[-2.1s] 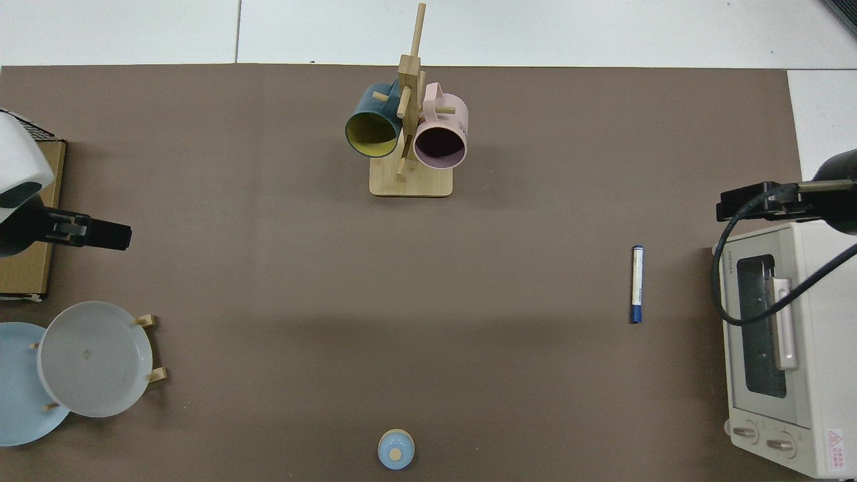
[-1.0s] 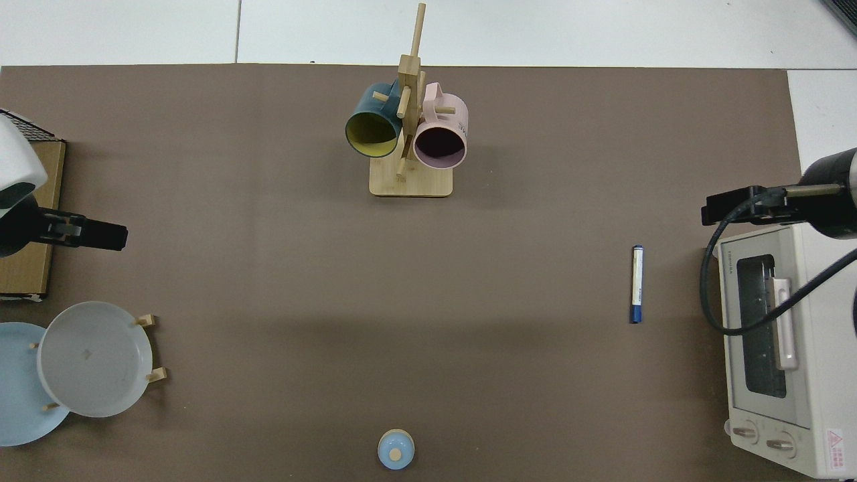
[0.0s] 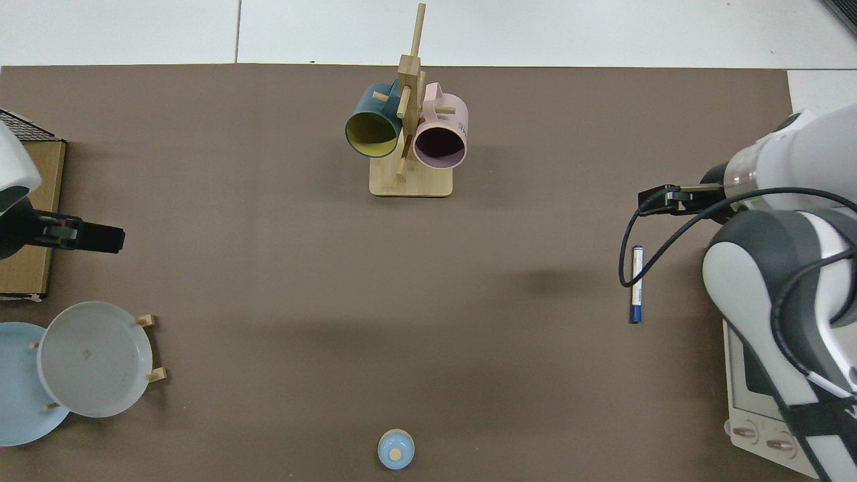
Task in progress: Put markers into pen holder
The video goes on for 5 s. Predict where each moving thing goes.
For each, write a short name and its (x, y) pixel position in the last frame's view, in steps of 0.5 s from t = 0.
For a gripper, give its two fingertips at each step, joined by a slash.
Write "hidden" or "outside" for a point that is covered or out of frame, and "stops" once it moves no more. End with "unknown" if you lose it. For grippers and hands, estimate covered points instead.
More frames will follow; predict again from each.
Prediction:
white marker with blue cap: (637, 284) (637, 284) (637, 284) (637, 283) (636, 282) (613, 269) (556, 272) (487, 275) (433, 275) (384, 269) (377, 273)
robot's left gripper: (118, 241)/(44, 229) (124, 245)/(50, 233) (127, 248)/(55, 237) (130, 251)/(58, 239) (130, 251)/(58, 239) (133, 260)/(70, 227) (133, 273)/(97, 214) (161, 281)/(149, 213) (239, 290)/(231, 224) (337, 322)/(320, 257) (364, 326)/(343, 263)
robot's right gripper: (702, 213)/(643, 211) (672, 224)/(619, 222) (665, 252)/(617, 249) (661, 259)/(625, 255) (643, 258)/(634, 257) (622, 237)/(613, 236) (583, 241)/(574, 237) (517, 260)/(510, 252) (468, 266)/(464, 255) (426, 271)/(425, 259) (423, 272)/(422, 260)

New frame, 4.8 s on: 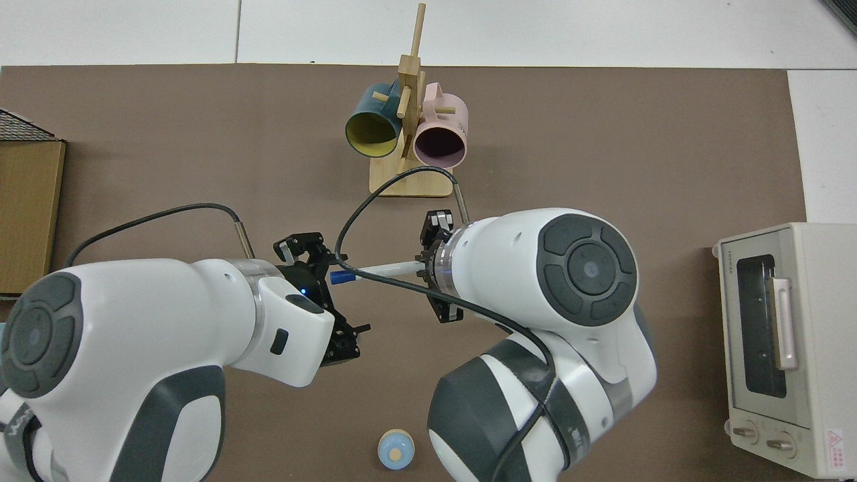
white marker with blue cap: (379, 270) (373, 278) (366, 289) (366, 291) (367, 292) (372, 289) (371, 288) (353, 288) (268, 281) (162, 267) (60, 247)
robot's left gripper: (364, 326)/(342, 262) (367, 325)/(347, 267) (367, 323)/(351, 275) (364, 310)/(357, 288) (362, 305)/(358, 293) (353, 303)/(350, 292) (351, 302)/(348, 291) (334, 302)/(331, 291) (252, 294)/(248, 283) (139, 281)/(137, 269) (8, 253)/(8, 240)
robot's right gripper: (423, 272)/(422, 261) (419, 277)/(418, 265) (411, 287)/(409, 276) (413, 289)/(410, 277) (415, 290)/(412, 279) (449, 309)/(428, 259) (580, 273)/(533, 230) (699, 247)/(635, 237) (740, 244)/(670, 238) (762, 240)/(691, 231) (761, 240)/(691, 231)

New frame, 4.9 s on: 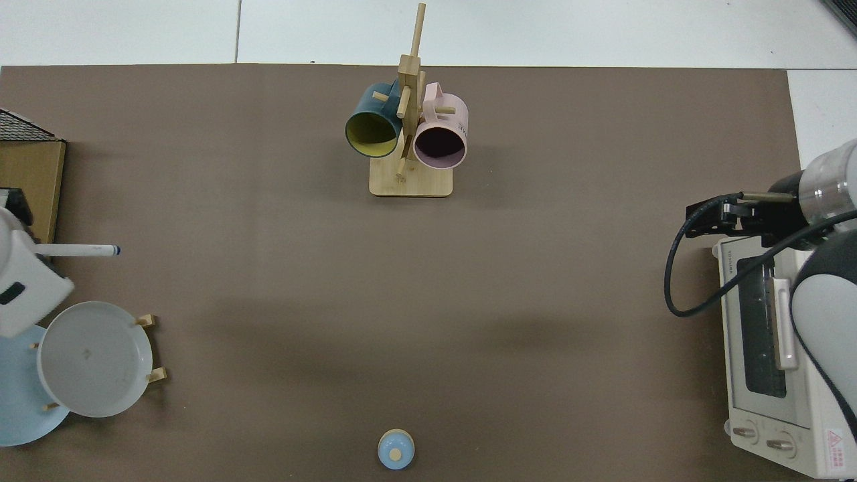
white marker with blue cap: (74, 250) (2, 232) hidden hidden hidden hidden hidden hidden hidden hidden hidden
robot's left gripper: (39, 261)/(39, 248) outside outside outside outside outside outside outside outside (14, 233)/outside (134, 229)/(67, 203)

